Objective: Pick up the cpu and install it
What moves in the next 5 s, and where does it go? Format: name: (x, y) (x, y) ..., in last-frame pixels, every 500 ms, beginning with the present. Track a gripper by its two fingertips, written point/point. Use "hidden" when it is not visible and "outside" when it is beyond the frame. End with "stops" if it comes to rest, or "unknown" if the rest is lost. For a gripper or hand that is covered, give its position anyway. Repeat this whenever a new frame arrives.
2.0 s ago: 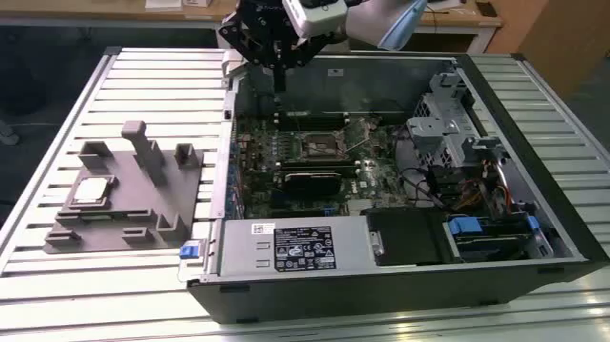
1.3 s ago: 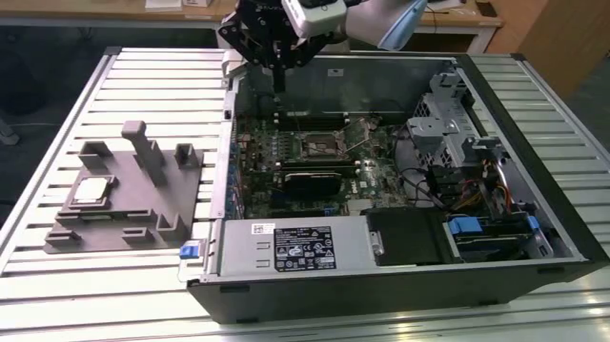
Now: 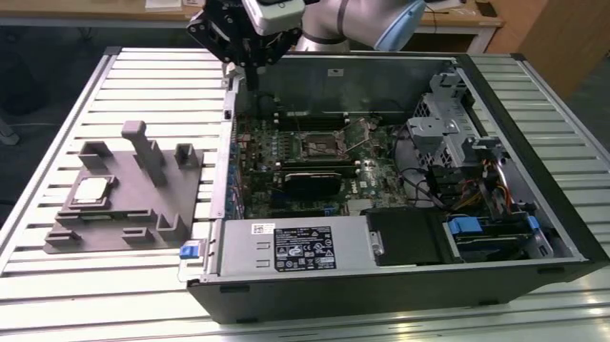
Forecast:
gripper: (257, 99)/(256, 99) (248, 99)/(248, 99) (239, 99)/(238, 99) (227, 100)/(227, 100) (216, 101)/(216, 101) (207, 103)/(206, 103) (196, 106)/(195, 106) (182, 108)/(182, 108) (166, 109)/(166, 109) (155, 110)/(155, 110) (146, 113)/(146, 113)

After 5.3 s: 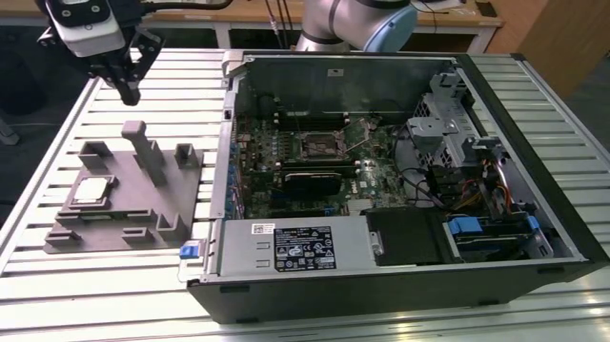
gripper: (142, 114)/(141, 114) (137, 117)/(136, 117) (128, 118)/(127, 118) (118, 120)/(118, 120) (109, 122)/(109, 122) (100, 123)/(100, 123) (92, 124)/(91, 124) (85, 125)/(85, 125) (80, 126)/(79, 126) (75, 127)/(74, 127) (70, 128)/(69, 128)

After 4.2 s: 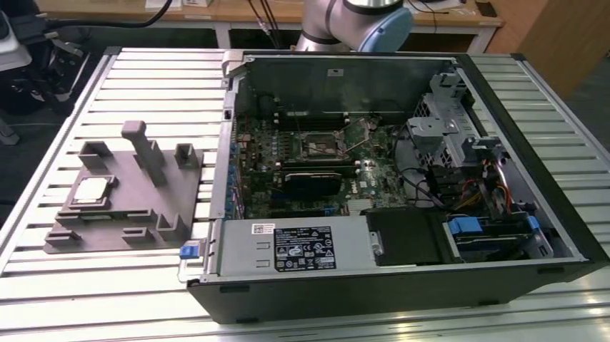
gripper: (78, 127)/(77, 127) (73, 128)/(72, 128) (68, 129)/(67, 129) (61, 130)/(61, 130) (54, 130)/(53, 130) (47, 131)/(47, 131) (42, 132)/(41, 132) (38, 133)/(37, 133) (39, 134)/(38, 134) (40, 136)/(40, 136) (43, 139)/(42, 139)

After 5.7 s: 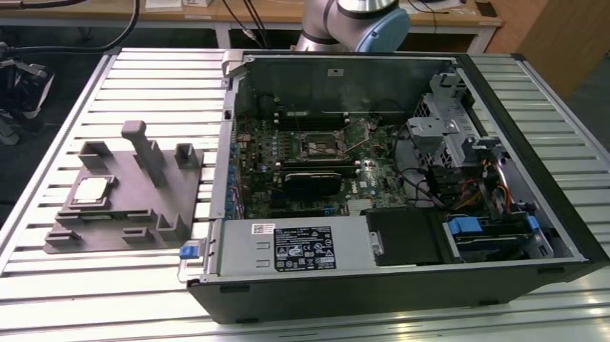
gripper: (49, 142)/(49, 142) (51, 144)/(51, 144) (53, 146)/(53, 146) (61, 148)/(48, 148) (68, 148)/(43, 148) (77, 149)/(36, 149) (82, 152)/(36, 153) (86, 156)/(40, 157) (90, 160)/(45, 161) (92, 162)/(48, 164) (94, 164)/(50, 166)

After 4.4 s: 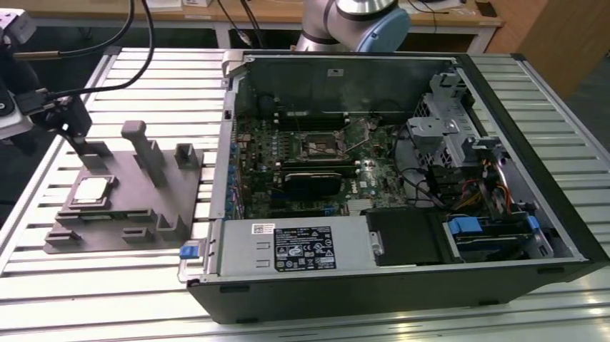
gripper: (92, 162)/(47, 163) (94, 164)/(49, 165) (96, 167)/(52, 168) (99, 170)/(56, 172) (101, 175)/(58, 176) (104, 178)/(62, 180) (106, 181)/(65, 183) (109, 184)/(68, 186) (111, 186)/(71, 188) (113, 188)/(73, 190) (115, 190)/(75, 192)

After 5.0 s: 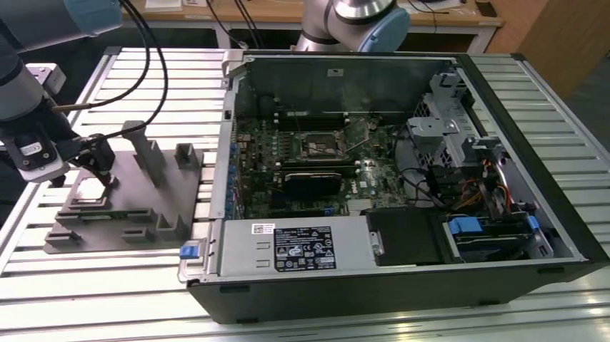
gripper: (115, 190)/(75, 192) (116, 191)/(76, 193) (117, 192)/(77, 195) (117, 193)/(78, 196) (118, 194)/(79, 197) (118, 195)/(80, 198) (117, 197)/(84, 199) stops

